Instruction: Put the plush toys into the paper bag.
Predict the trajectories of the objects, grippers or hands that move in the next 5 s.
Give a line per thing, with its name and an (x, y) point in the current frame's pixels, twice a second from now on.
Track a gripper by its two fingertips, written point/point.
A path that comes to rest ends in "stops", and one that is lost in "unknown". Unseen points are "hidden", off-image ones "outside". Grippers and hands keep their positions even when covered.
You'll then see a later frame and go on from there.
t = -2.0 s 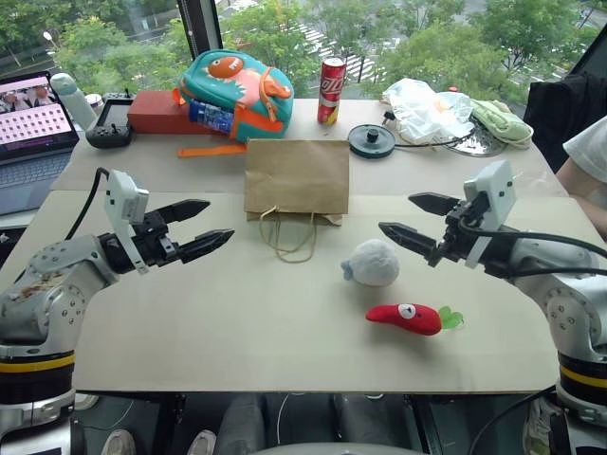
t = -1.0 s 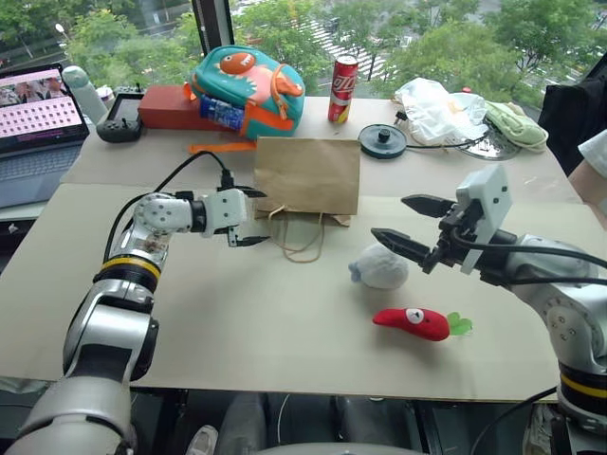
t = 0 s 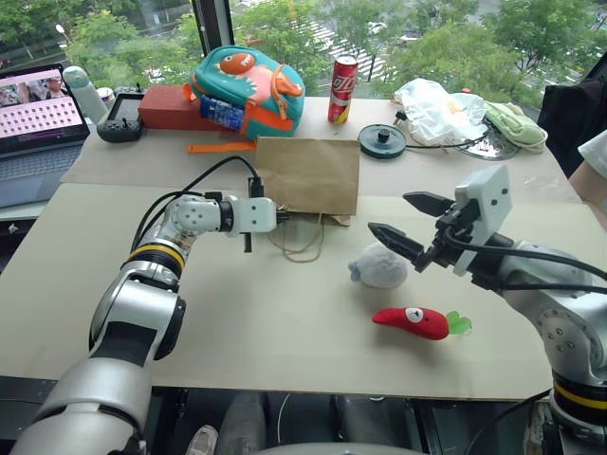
brown paper bag: (306, 181) (306, 181) (306, 181) (306, 181) (306, 181) (306, 181) (308, 182) (307, 194) (305, 209) stops
left gripper: (289, 214)/(289, 218) (290, 200)/(290, 204) (275, 177)/(275, 181) (274, 192)/(275, 197) (285, 199)/(286, 207) (294, 208)/(294, 212) (296, 204)/(296, 208) (297, 206)/(297, 210) (290, 214)/(290, 218) (291, 213)/(291, 217) (293, 196)/(293, 200)
right gripper: (402, 196)/(368, 225) (397, 195)/(362, 223) (383, 209)/(350, 236) (385, 206)/(350, 233) (388, 205)/(352, 232) (391, 204)/(354, 231) (389, 203)/(352, 231) (380, 223)/(348, 248) (350, 250)/(334, 264) (331, 240)/(327, 245) (321, 246)/(317, 249)

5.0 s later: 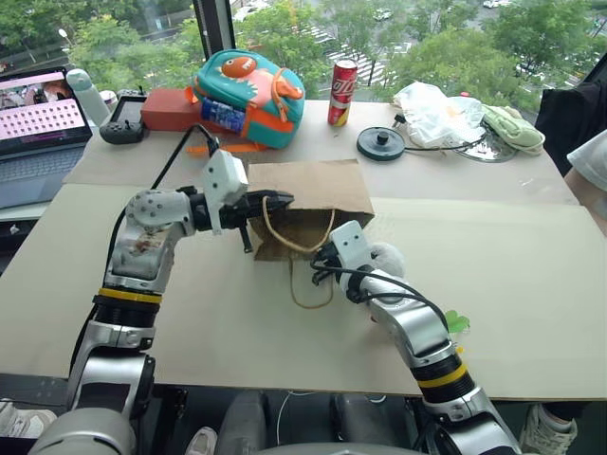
round grey plush toy: (379, 265) hidden hidden (379, 265) (380, 263) (377, 257) (357, 233) (324, 225) (314, 202) stops
left gripper: (293, 196)/(293, 200) (292, 183)/(293, 187) (292, 178)/(292, 182) (292, 176)/(292, 180) (292, 176)/(292, 180) (292, 176)/(292, 180) (291, 177)/(291, 180) (292, 178)/(292, 182) (294, 181)/(294, 186) stops
right gripper: (321, 246)/(317, 249) (323, 242)/(319, 246) (325, 239)/(321, 242) (381, 232)/(358, 244) (384, 255)/(362, 271) (378, 251)/(366, 263) (363, 228)/(351, 239) (330, 220)/(319, 231) (327, 207)/(318, 218) (367, 245)/(352, 267) (406, 282)/(387, 316)

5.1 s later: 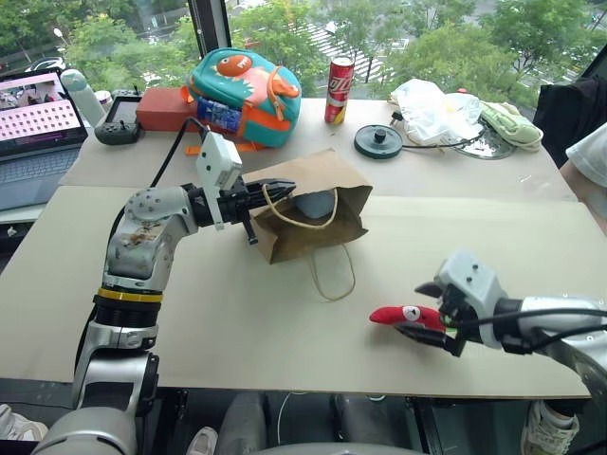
red carrot plush toy: (419, 322) (418, 316) (416, 309) (376, 261) (314, 223) (293, 212) (293, 210) (293, 210) (293, 210) (294, 209) (305, 211)
left gripper: (295, 183)/(295, 187) (295, 183)/(295, 187) (295, 183)/(295, 187) (294, 184)/(294, 188) (296, 186)/(296, 190) (297, 186)/(297, 190) (298, 186)/(298, 190) (297, 187)/(297, 191) (297, 186)/(297, 190) (298, 185)/(298, 189) (295, 160)/(297, 164)
right gripper: (414, 289)/(394, 326) (424, 304)/(411, 329) (427, 309)/(422, 320) (387, 267)/(382, 273) (328, 230)/(324, 236) (310, 217)/(301, 227) (332, 232)/(310, 256) (322, 266)/(300, 290) (313, 277)/(309, 283) (320, 266)/(317, 271) (334, 210)/(331, 214)

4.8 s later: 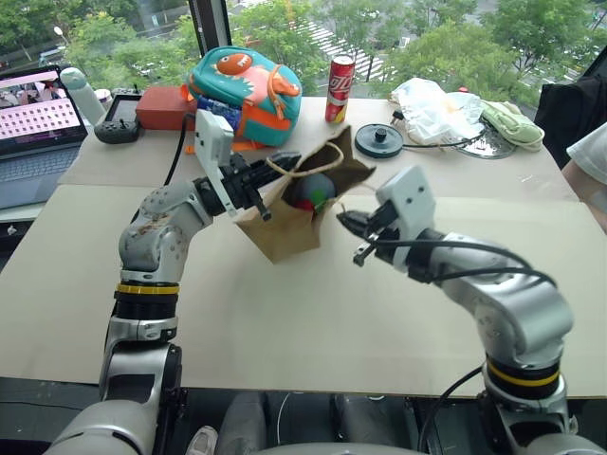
brown paper bag: (302, 197) (306, 210) (306, 211) (306, 211) (306, 211) (305, 208) (307, 205) (313, 206) (313, 205) (311, 188) (293, 238)
round grey plush toy: (313, 192) (320, 204) (320, 206) (320, 206) (320, 206) (318, 202) hidden hidden hidden hidden hidden
red carrot plush toy: (303, 204) (307, 221) (306, 225) (306, 225) (306, 225) hidden hidden hidden hidden hidden hidden
left gripper: (300, 154)/(302, 157) (288, 170)/(290, 173) (283, 174)/(304, 182) (271, 191)/(292, 206) (260, 208)/(279, 229) (258, 227)/(277, 256) (268, 228)/(286, 254) (282, 228)/(289, 236) (285, 225)/(289, 228) (281, 208)/(284, 212) (253, 240)/(256, 245)
right gripper: (340, 213)/(337, 217) (326, 205)/(323, 209) (335, 194)/(303, 226) (330, 210)/(309, 231) (326, 226)/(316, 237) (305, 224)/(303, 227) (299, 219)/(296, 222) (301, 217)/(298, 221) (302, 217)/(299, 221) (323, 231)/(321, 235) (378, 246)/(376, 250)

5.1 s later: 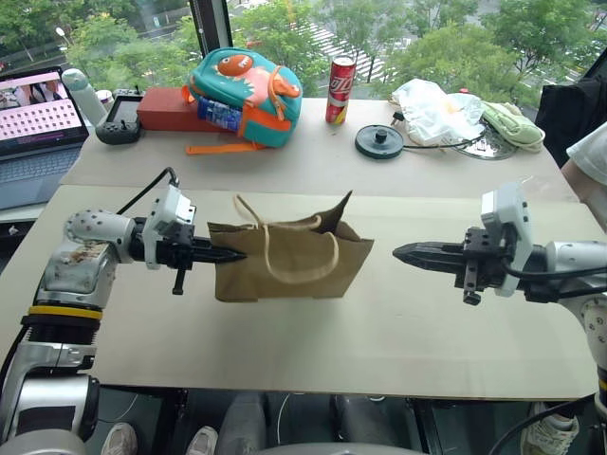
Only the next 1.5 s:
brown paper bag: (287, 256) (287, 275) (285, 276) (282, 272)
left gripper: (244, 252)/(247, 257) (244, 267)/(243, 281) (227, 253)/(223, 282) (192, 232)/(187, 270)

